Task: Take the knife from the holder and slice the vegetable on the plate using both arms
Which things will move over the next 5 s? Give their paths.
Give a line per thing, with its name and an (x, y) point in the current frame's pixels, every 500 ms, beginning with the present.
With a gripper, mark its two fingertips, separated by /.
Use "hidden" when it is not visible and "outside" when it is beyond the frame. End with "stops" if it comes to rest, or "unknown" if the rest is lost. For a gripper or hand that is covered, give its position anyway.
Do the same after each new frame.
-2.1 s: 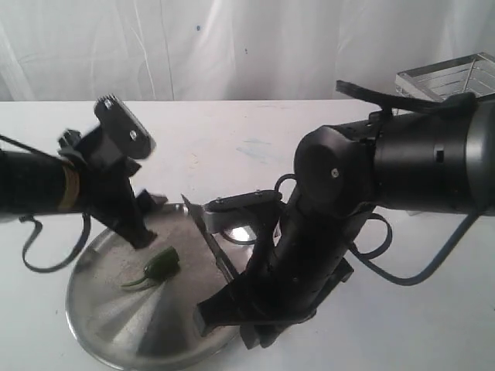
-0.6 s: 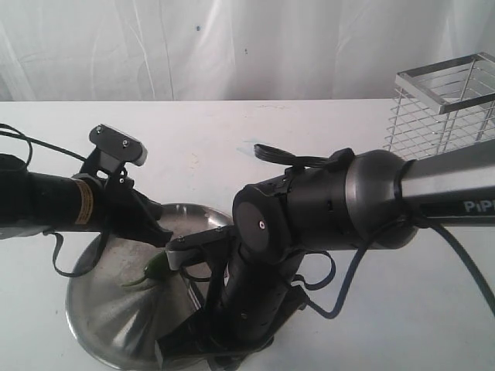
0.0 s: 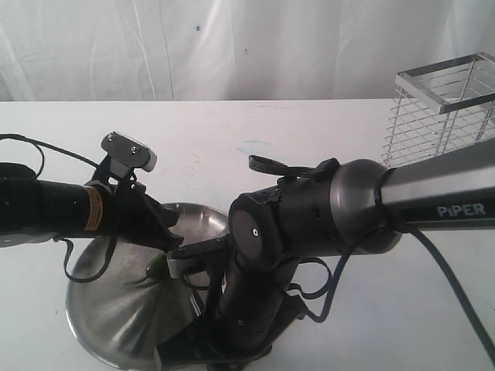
black knife: (196, 305) (198, 307) (203, 313) (200, 296) (190, 294) (181, 293) (180, 281) (180, 285) (196, 287) (202, 280) (192, 274)
green vegetable with stem: (159, 267) (159, 267) (159, 267) (159, 267) (159, 267) (159, 267) (159, 267) (160, 265) (165, 262) (168, 260) (168, 260)
round steel plate: (162, 287) (162, 287) (162, 287) (162, 287) (162, 287) (162, 287) (162, 287) (164, 286) (169, 283) (172, 281) (172, 281)
robot's left gripper: (181, 218)/(183, 218) (181, 246)/(183, 247) (177, 245)/(179, 245) (147, 176)/(150, 176) (61, 189)/(64, 189) (103, 185)/(106, 186) (126, 185)/(129, 185) (131, 183)/(134, 183) (133, 181)/(136, 182) (146, 186)/(148, 187) (153, 196)/(155, 197)
robot's right gripper: outside outside outside outside/(244, 366) outside (194, 361)/(210, 354) (192, 366)/(208, 359) (193, 359)/(209, 352) (190, 359)/(207, 353) (224, 367)/(242, 360) (192, 357)/(210, 353)

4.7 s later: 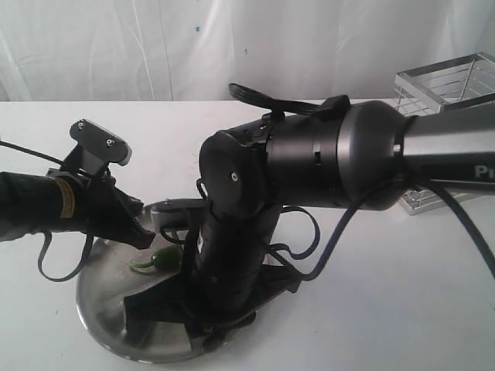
black knife: (193, 267) (192, 278) (190, 281) (190, 282) (189, 283) (189, 283) (188, 283) (189, 286) (190, 290) stops
robot's left gripper: (143, 207)/(146, 208) (153, 195)/(155, 196) (147, 199)/(150, 199) (142, 197)/(145, 197) (173, 197)/(176, 196) (190, 204)/(192, 204) (180, 239)/(182, 239) (187, 201)/(189, 201) (191, 240)/(193, 239) (191, 243)/(192, 243) (201, 241)/(202, 240)
robot's right gripper: (196, 351)/(215, 346) (191, 360)/(209, 356) (188, 364)/(206, 360) (189, 369)/(207, 365) (185, 363)/(203, 360) (184, 363)/(202, 360) (183, 364)/(201, 360) (183, 364)/(201, 361) (183, 364)/(201, 361) outside outside

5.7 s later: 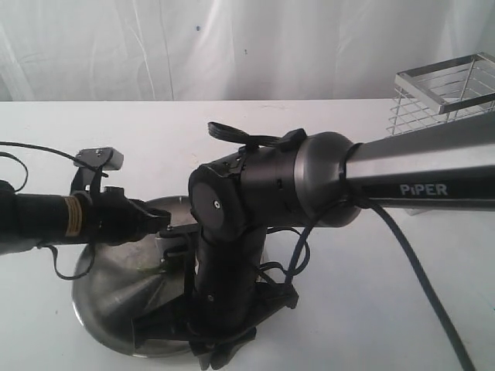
black knife: (196, 286) (196, 286) (196, 286) (198, 290) (199, 296) (200, 296) (206, 315) (207, 318) (207, 283) (227, 254) (221, 243)
green vegetable with stem: (173, 263) (176, 265) (176, 265) (176, 266) (176, 267) (176, 269) (173, 287) (172, 291) (170, 293) stops
robot's left gripper: (174, 221)/(176, 221) (181, 245)/(183, 245) (185, 230)/(187, 230) (192, 246)/(195, 247) (191, 254)/(193, 254) (191, 258)/(193, 258) (189, 260)/(191, 260) (183, 254)/(186, 255) (148, 169)/(151, 169) (1, 167)/(4, 168) (30, 300)/(33, 301)
robot's right gripper: (203, 367)/(220, 362) (204, 366)/(221, 362) (203, 366)/(221, 361) (204, 367)/(221, 362) outside outside outside outside (230, 368)/(246, 359) (253, 328)/(268, 319) (280, 298)/(292, 289)

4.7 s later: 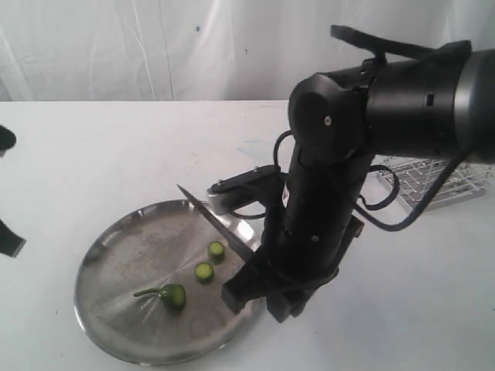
black knife: (237, 244) (210, 243) (186, 259) (179, 279) (176, 288) stops
green vegetable with stem: (170, 295) (170, 295) (170, 295) (162, 305) (159, 309) stops
robot's left gripper: outside (55, 289)/(58, 290) (75, 261)/(78, 262) (77, 248)/(80, 248) (40, 223)/(43, 223) (12, 226)/(16, 226) (1, 255)/(4, 256) (1, 255)/(4, 256) (1, 255)/(4, 256) (1, 255)/(4, 256) outside
robot's right gripper: (273, 320)/(287, 311) (249, 313)/(261, 304) (206, 316)/(220, 310) (239, 279)/(250, 270) (434, 99)/(435, 99) outside outside outside outside outside outside

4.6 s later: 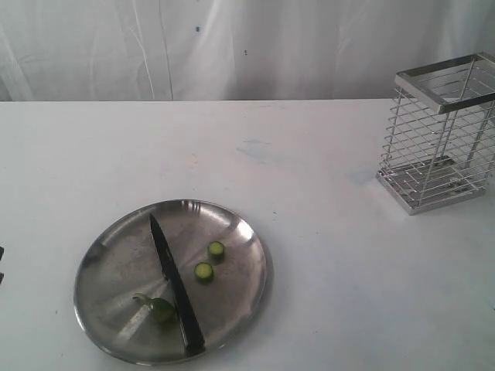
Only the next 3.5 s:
robot's left gripper: (1, 255)/(4, 256) outside outside outside outside stops

